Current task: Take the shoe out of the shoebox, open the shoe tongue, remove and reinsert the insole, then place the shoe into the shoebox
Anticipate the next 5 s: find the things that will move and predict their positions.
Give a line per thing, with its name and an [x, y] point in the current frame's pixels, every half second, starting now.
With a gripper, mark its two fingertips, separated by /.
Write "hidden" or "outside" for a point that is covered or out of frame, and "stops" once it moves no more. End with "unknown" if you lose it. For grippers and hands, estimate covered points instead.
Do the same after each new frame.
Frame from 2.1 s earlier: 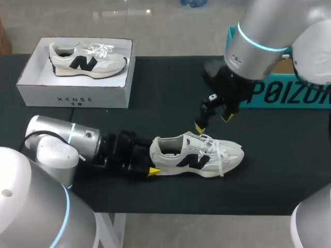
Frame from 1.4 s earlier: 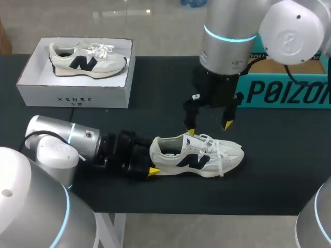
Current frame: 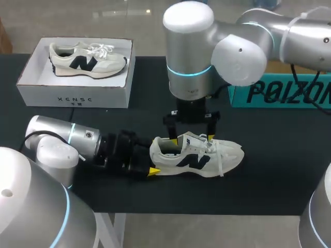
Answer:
right gripper: [177, 146]/[208, 142] [174, 151]/[204, 145] [182, 153]/[213, 149] [182, 151]/[212, 146] [182, 150]/[212, 144] [184, 150]/[209, 145] [189, 149]/[209, 145] [195, 148]/[210, 145] [201, 146]/[210, 145] [215, 146]/[218, 146] [219, 143]/[226, 142]

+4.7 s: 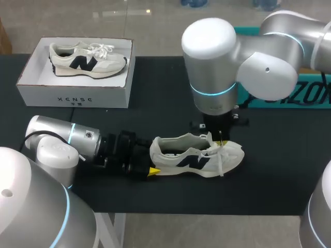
right gripper: [220, 146]/[222, 146] [218, 141]/[229, 139] [197, 133]/[223, 123] [196, 138]/[200, 130] [197, 139]/[194, 131] [198, 137]/[195, 129] [197, 136]/[195, 130] [196, 137]/[195, 131] [188, 140]/[188, 133] [184, 141]/[184, 134] [183, 141]/[183, 135]

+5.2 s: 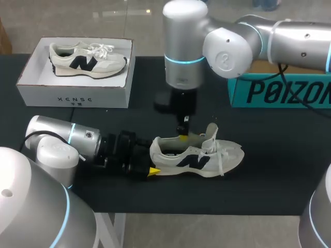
black insole: [195, 158] [195, 158] [195, 158] [195, 158] [195, 158] [195, 158] [196, 159] [196, 160] [197, 157] [198, 155] [194, 150]
right gripper: [183, 141]/[182, 135] [183, 147]/[177, 144] [191, 147]/[185, 144] [190, 147]/[185, 144] [186, 150]/[184, 146] [185, 154]/[183, 150] [185, 156]/[183, 153] [185, 158]/[183, 155] [187, 152]/[186, 149] [191, 144]/[189, 141] [189, 136]/[188, 133]

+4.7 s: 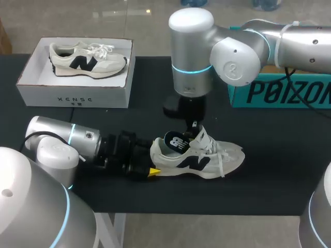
black insole: [198, 153] [192, 148] [191, 148] [191, 148] [191, 148] [191, 148] [191, 148] [186, 144] [174, 135] [167, 113] [171, 94]
right gripper: [192, 141]/[191, 138] [187, 133]/[186, 130] [180, 127]/[180, 123] [185, 129]/[185, 124] [185, 132]/[185, 127] [180, 135]/[180, 130] [178, 133]/[177, 130] [174, 129]/[173, 126] [162, 119]/[161, 116] [155, 90]/[153, 87] [155, 77]/[154, 74]

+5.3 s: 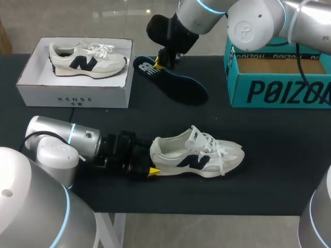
black insole: [173, 82] [168, 90] [160, 102] [190, 85] [205, 61] [207, 49] [206, 49] [207, 46] [208, 42] [211, 43] [215, 46]
right gripper: [156, 68]/[154, 66] [153, 72]/[154, 69] [149, 80]/[153, 75] [182, 64]/[186, 59] [204, 40]/[209, 35] [211, 29]/[216, 23] [211, 28]/[216, 23] [216, 22]/[219, 18] [223, 15]/[224, 12] [227, 13]/[228, 11] [230, 12]/[231, 10]

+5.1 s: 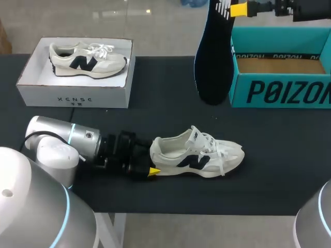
black insole: [216, 46] [217, 46] [217, 47] [217, 47] [217, 47] [217, 47] [220, 48] [222, 50] stops
left gripper: [160, 171]/[161, 143] [156, 167]/[158, 139] [152, 164]/[155, 136] [148, 160]/[153, 132] [141, 155]/[151, 128] [138, 154]/[148, 126] [139, 153]/[150, 125] [142, 152]/[153, 125] [164, 152]/[173, 125] [177, 156]/[184, 128] [182, 159]/[187, 132]

